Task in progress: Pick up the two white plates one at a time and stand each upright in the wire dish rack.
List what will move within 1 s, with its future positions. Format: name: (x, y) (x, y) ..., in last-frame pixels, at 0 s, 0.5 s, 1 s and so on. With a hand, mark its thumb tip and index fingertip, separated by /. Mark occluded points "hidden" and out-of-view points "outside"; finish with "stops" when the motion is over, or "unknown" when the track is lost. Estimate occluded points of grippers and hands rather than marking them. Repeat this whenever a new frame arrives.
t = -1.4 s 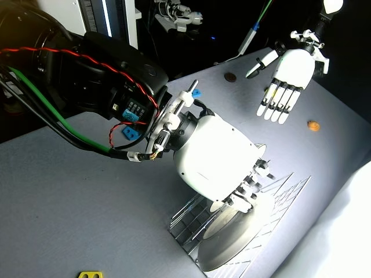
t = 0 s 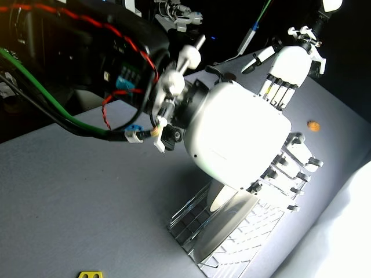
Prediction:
left robot hand: (261, 166)/(312, 169) (267, 152)/(325, 156) (236, 134)/(288, 141)
right robot hand: (242, 72)/(254, 111) (237, 69)/(247, 106) (231, 66)/(237, 98)

